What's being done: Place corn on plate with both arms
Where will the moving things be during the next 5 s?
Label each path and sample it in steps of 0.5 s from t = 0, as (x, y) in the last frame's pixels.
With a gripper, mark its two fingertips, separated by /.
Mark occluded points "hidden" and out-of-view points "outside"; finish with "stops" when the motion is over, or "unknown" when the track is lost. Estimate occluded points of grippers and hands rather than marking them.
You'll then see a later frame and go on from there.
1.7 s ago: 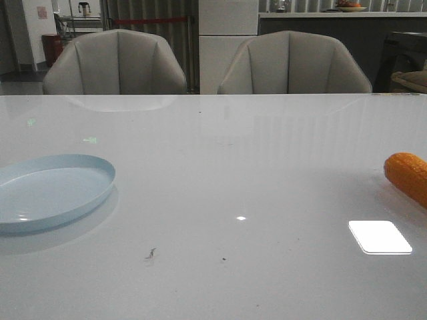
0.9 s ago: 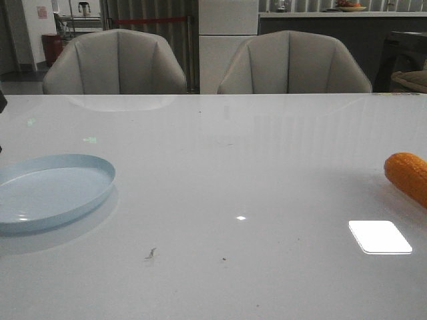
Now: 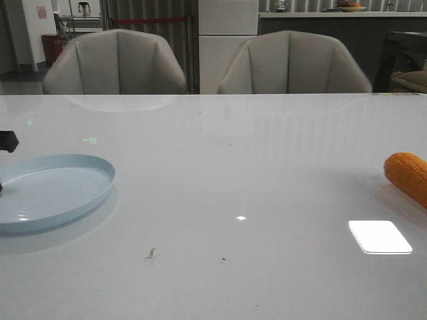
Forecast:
light blue plate: (39, 193) (44, 187) (50, 180) (110, 136) (182, 138) (202, 188) (202, 204) (201, 210) stops
robot's left gripper: outside outside outside (32, 128)/(40, 126) (128, 116)/(136, 114) (143, 179)/(151, 177) (134, 191)/(159, 187) (134, 188)/(166, 183) (115, 79)/(145, 79) outside outside

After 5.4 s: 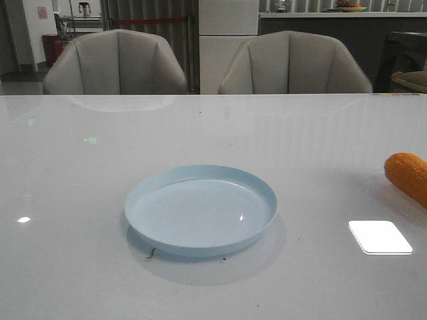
orange corn cob: (424, 183) (424, 183) (424, 183) (423, 183) (423, 184) (422, 184) (407, 160) (341, 125) (247, 126) (217, 160) (208, 193)
robot's right gripper: outside outside outside (403, 165)/outside (393, 181)/outside (395, 188)/outside (398, 184)/outside (312, 111)/(340, 111) (210, 113)/(240, 112) (187, 184)/(217, 179) (180, 190)/(218, 184)

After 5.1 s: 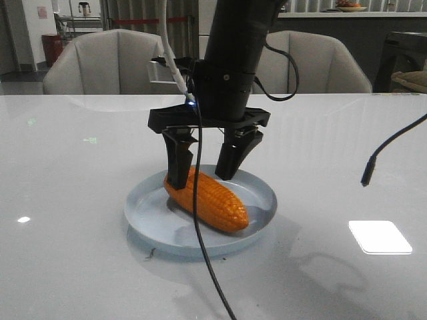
robot's right gripper: (180, 188)/(218, 181) (200, 102)/(240, 103) outside outside outside outside stops

